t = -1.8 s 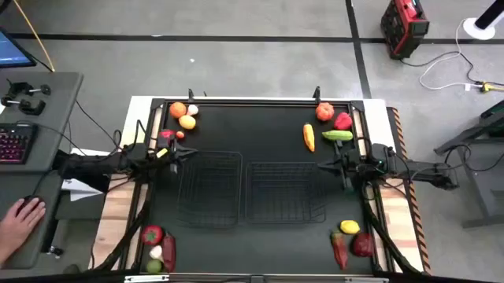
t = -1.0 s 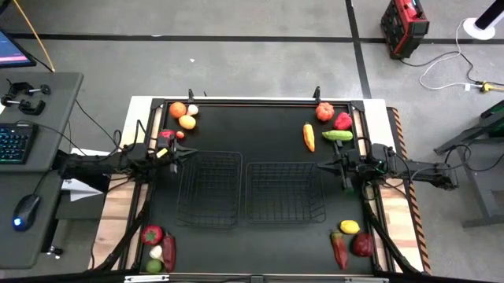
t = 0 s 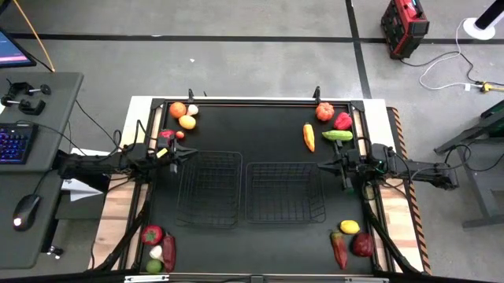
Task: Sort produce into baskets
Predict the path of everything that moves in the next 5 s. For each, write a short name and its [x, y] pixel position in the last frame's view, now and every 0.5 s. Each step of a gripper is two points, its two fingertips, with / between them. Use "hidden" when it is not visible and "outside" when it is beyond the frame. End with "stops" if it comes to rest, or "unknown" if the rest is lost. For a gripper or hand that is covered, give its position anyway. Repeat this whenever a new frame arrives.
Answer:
left gripper: [198, 152]/[198, 150] [198, 152]/[198, 150] [198, 152]/[198, 150] [198, 152]/[198, 150] [195, 150]/[194, 148] [183, 138]/[181, 135] [184, 129]/[180, 123] [193, 129]/[188, 118] [194, 128]/[189, 115] stops

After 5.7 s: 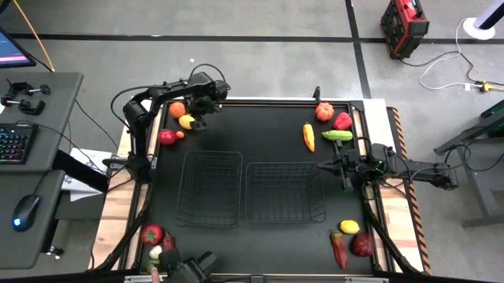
orange-yellow lemon: [187, 122] [187, 121] [189, 121] [189, 120] [189, 121] [207, 119] [207, 153] [208, 164] [226, 193] [224, 208] [224, 209]
left gripper: [195, 128]/[190, 112] [191, 130]/[189, 112] [191, 132]/[190, 113] [192, 129]/[190, 114] [194, 127]/[189, 115] [209, 125]/[204, 113] [204, 160]/[209, 147] [205, 171]/[212, 158] [203, 178]/[217, 156] [213, 193]/[225, 171] [235, 159]/[234, 142]
right gripper: [317, 164]/[317, 167] [317, 164]/[317, 167] [317, 164]/[317, 167] [317, 164]/[317, 167] [317, 164]/[317, 167] [317, 164]/[317, 167] [317, 164]/[317, 167] [317, 164]/[317, 167] [317, 164]/[317, 167] [317, 164]/[317, 167] [345, 127]/[342, 136]

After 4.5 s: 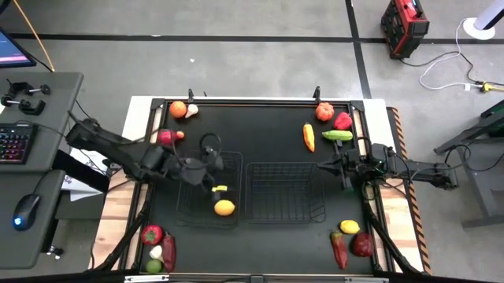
yellow lemon: [350, 227] [350, 227] [350, 227] [350, 227] [350, 227] [350, 227] [350, 227] hidden hidden hidden [262, 182]
left gripper: [213, 193]/[225, 171] [235, 159]/[234, 142] [212, 132]/[205, 119] [203, 137]/[200, 124] [197, 139]/[196, 125] [195, 134]/[192, 121] [193, 130]/[189, 117] [192, 123]/[187, 112] [192, 120]/[187, 109] [191, 119]/[185, 108] [189, 125]/[187, 113]
right gripper: [317, 164]/[317, 167] [345, 127]/[342, 136] [328, 131]/[325, 139] [326, 153]/[331, 165] [327, 175]/[338, 188] [332, 196]/[345, 206] [337, 216]/[353, 223] [339, 222]/[356, 227] [342, 224]/[355, 228] [343, 209]/[355, 218] [265, 174]/[264, 189]

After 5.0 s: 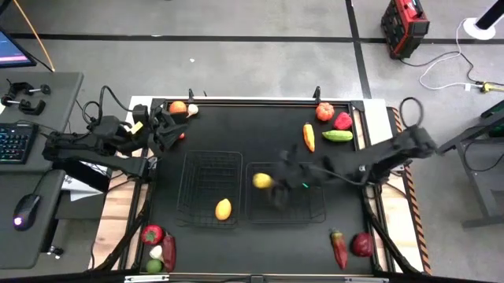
yellow lemon: [262, 182] [227, 168] [226, 167] [209, 174] [204, 169] stops
orange chili pepper: [309, 137] [309, 137] [309, 137] [309, 137] [309, 137] [309, 137] [308, 137] [303, 135] [296, 132] stops
left gripper: [189, 125]/[187, 113] [189, 125]/[187, 112] [190, 122]/[187, 109] [191, 118]/[187, 107] [218, 123]/[213, 113] [230, 121]/[224, 113] [231, 123]/[225, 115] [223, 121]/[218, 112] [210, 115]/[207, 105] [214, 119]/[211, 108] [217, 122]/[215, 111]
right gripper: [265, 174]/[264, 189] [228, 161]/[223, 175] [228, 160]/[221, 173] [227, 151]/[227, 171] [275, 131]/[268, 141] [313, 131]/[299, 134] [313, 134]/[300, 135] [308, 132]/[297, 136] [299, 129]/[291, 135] stops

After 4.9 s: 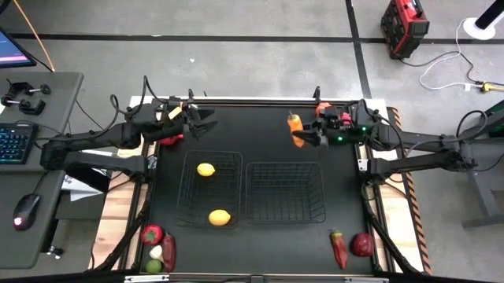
orange chili pepper: [296, 130] [297, 127] [328, 96] [350, 73] [359, 70] [369, 69] [376, 67] [382, 67] [393, 64] [405, 61] [417, 57]
right gripper: [298, 127]/[291, 134] [298, 126]/[292, 131] [331, 95]/[325, 99] [355, 74]/[349, 76] [363, 72]/[358, 74] [373, 70]/[367, 71] [380, 68]/[374, 70] [386, 68]/[381, 70] [398, 66]/[392, 67] [410, 63]/[405, 64] [423, 60]/[417, 61]

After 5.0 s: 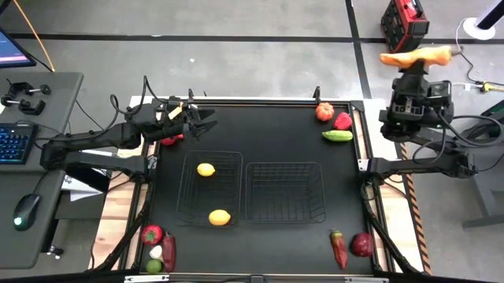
orange chili pepper: [417, 57] [368, 58] [333, 57] [319, 84] [302, 149] [293, 189] [281, 195] [274, 196] stops
left gripper: [217, 122]/[215, 111] [217, 122]/[215, 111] [217, 122]/[215, 111] [217, 121]/[215, 111] [217, 119]/[214, 110] [217, 119]/[214, 109] [218, 119]/[213, 111] [218, 116]/[213, 110] [223, 119]/[218, 111] [228, 123]/[223, 112] [232, 121]/[227, 110]
right gripper: [423, 60]/[417, 61] [372, 59]/[366, 61] [336, 57]/[330, 59] [322, 82]/[317, 86] [306, 146]/[304, 154] [294, 184]/[295, 195] [284, 184]/[288, 205] [286, 154]/[288, 174] [299, 139]/[300, 158] [313, 129]/[314, 147] [328, 126]/[328, 143]

